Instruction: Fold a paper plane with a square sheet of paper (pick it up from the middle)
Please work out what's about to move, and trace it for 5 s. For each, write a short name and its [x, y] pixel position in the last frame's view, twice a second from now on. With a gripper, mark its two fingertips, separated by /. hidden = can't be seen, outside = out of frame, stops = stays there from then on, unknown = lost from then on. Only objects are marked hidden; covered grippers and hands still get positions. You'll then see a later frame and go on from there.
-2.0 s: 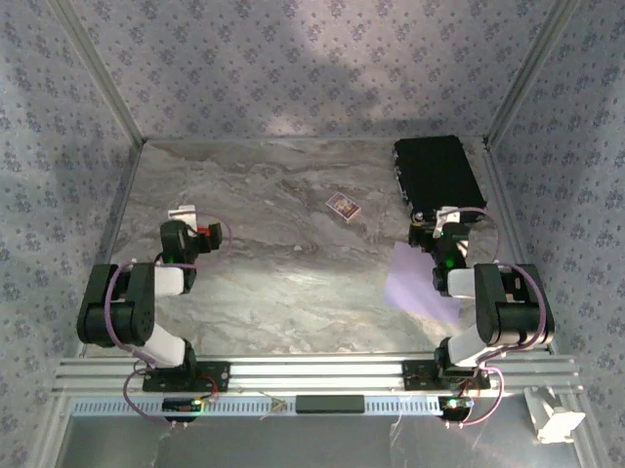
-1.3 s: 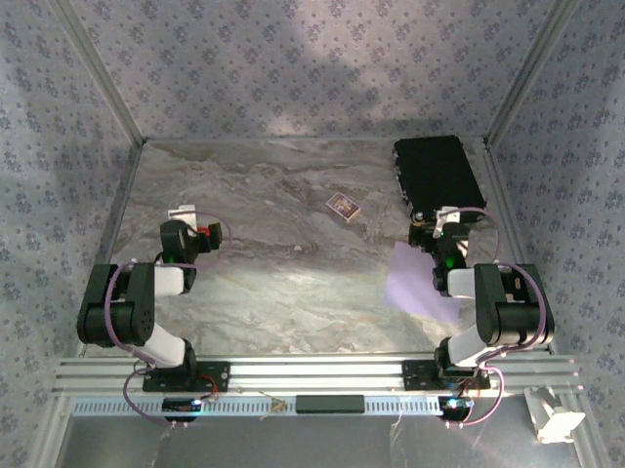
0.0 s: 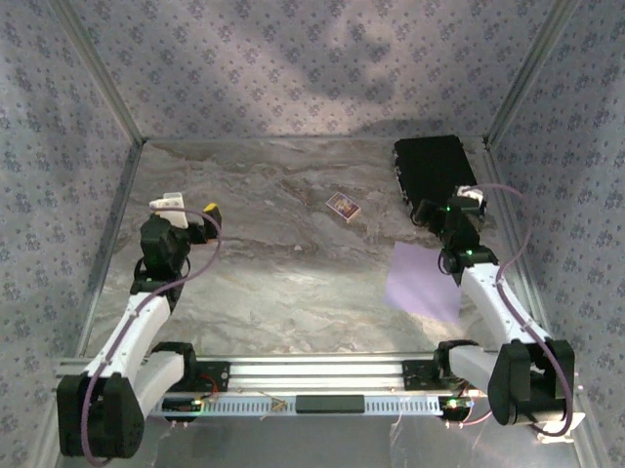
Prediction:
purple square paper sheet: [425, 281] [425, 281] [421, 281] [401, 282] [381, 282] [367, 282] [361, 282] [321, 279] [305, 279] stops
robot's left gripper: [174, 209]/[210, 206] [178, 215]/[211, 209] [181, 222]/[214, 215] [178, 231]/[210, 219] [185, 232]/[214, 219] [193, 231]/[221, 220] [185, 228]/[214, 216] [185, 236]/[211, 219] [214, 244]/[236, 227] [259, 246]/[287, 242] [289, 265]/[313, 266]
robot's right gripper: [430, 206]/[463, 219] [431, 246]/[457, 269] [420, 254]/[444, 278] [405, 259]/[430, 281] [359, 262]/[385, 281] [361, 255]/[389, 272] [356, 263]/[383, 279] [309, 257]/[335, 274] [306, 254]/[332, 271] [347, 234]/[378, 247] [365, 248]/[394, 263]

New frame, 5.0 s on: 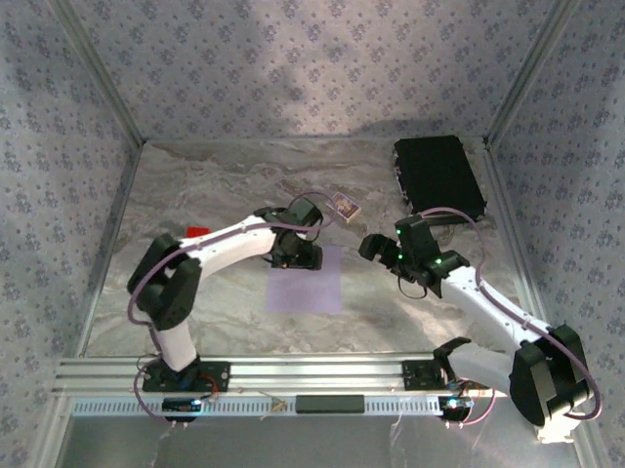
robot's left gripper: [288, 264]/[313, 265] [288, 274]/[313, 273] [288, 274]/[316, 273] [287, 277]/[316, 277] [287, 275]/[317, 275] [287, 273]/[320, 274] [287, 275]/[320, 276] [287, 275]/[319, 276] [289, 275]/[318, 276] [296, 275]/[315, 276] [307, 263]/[321, 263]
robot's right gripper: [365, 248]/[394, 263] [372, 250]/[399, 266] [371, 251]/[397, 267] [371, 252]/[397, 270] [371, 252]/[396, 270] [371, 253]/[396, 271] [371, 255]/[397, 273] [372, 258]/[397, 276] [372, 257]/[398, 276] [374, 257]/[399, 276] [376, 255]/[402, 275]

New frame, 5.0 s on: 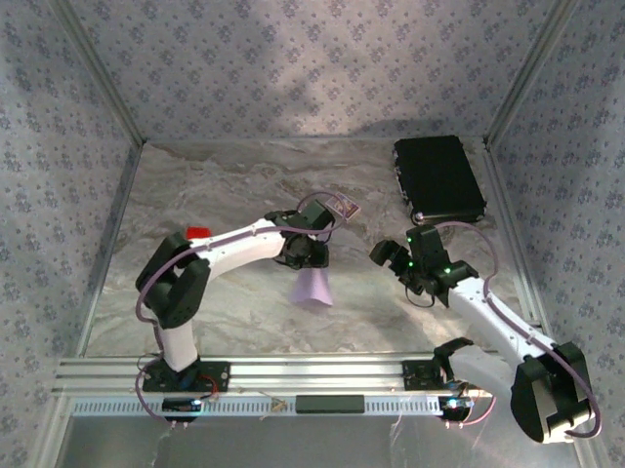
purple square paper sheet: [311, 272] [334, 265] [346, 265] [342, 270] [340, 271] [334, 272] [332, 272] stops
robot's left gripper: [307, 263]/[321, 263] [328, 255]/[339, 251] [337, 265]/[347, 260] [331, 272]/[343, 266] [320, 271]/[339, 265] [313, 270]/[331, 266] [313, 270]/[330, 267] [312, 270]/[330, 267] [309, 270]/[327, 267] [310, 267]/[323, 264] [311, 270]/[320, 267]
robot's right gripper: [376, 255]/[402, 275] [381, 244]/[405, 264] [373, 241]/[395, 261] [370, 245]/[392, 265] [368, 247]/[390, 266] [357, 257]/[380, 273] [349, 264]/[364, 274] [339, 274]/[342, 275] [335, 278]/[336, 278] stops

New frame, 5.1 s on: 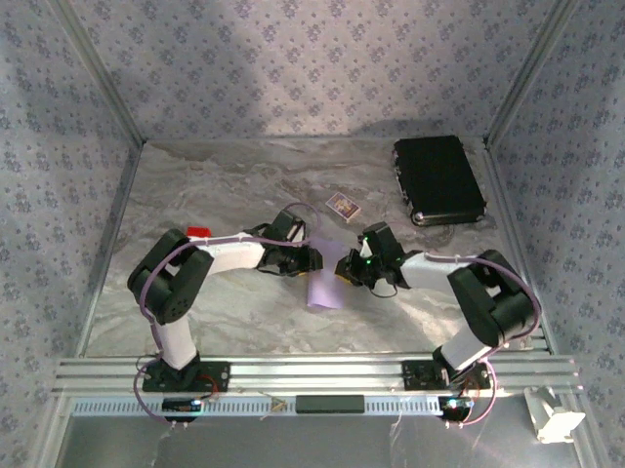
robot's right gripper: [336, 272]/[338, 274] [365, 251]/[368, 253] [367, 259]/[370, 261] [370, 260]/[373, 262] [378, 263]/[381, 265] [385, 262]/[388, 264] [386, 263]/[389, 266] [384, 260]/[388, 263] [373, 263]/[373, 263] [352, 265]/[352, 265] [335, 263]/[335, 264]

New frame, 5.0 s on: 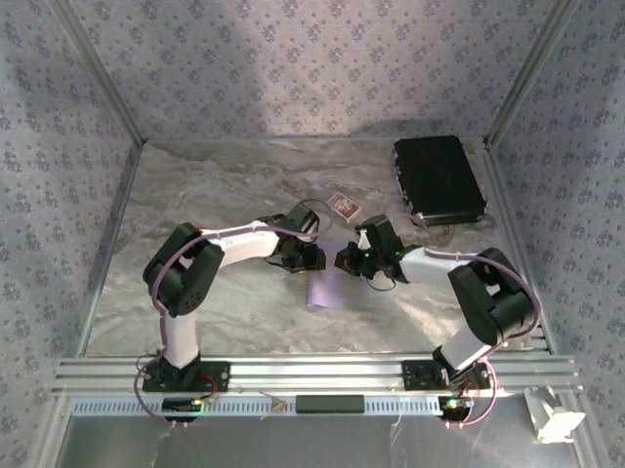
robot's left gripper: [309, 271]/[321, 269] [309, 271]/[321, 269] [309, 265]/[325, 263] [319, 249]/[321, 248] [325, 252]/[325, 252] [316, 260]/[317, 260] [313, 259]/[316, 258] [318, 243]/[319, 242] [311, 248]/[312, 248] stops

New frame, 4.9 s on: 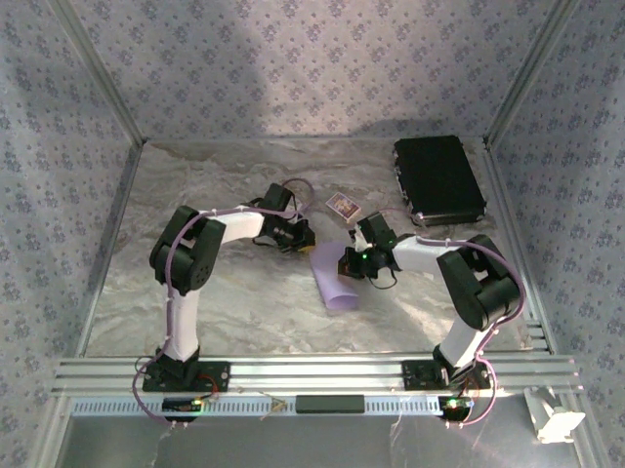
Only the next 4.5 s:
robot's left gripper: [313, 246]/[315, 246] [326, 255]/[327, 255] [325, 271]/[326, 271] [322, 271]/[325, 269] [327, 275]/[329, 273] [324, 279]/[325, 278] [331, 280]/[331, 280] [326, 287]/[326, 287] [329, 284]/[329, 284] [327, 297]/[327, 297]

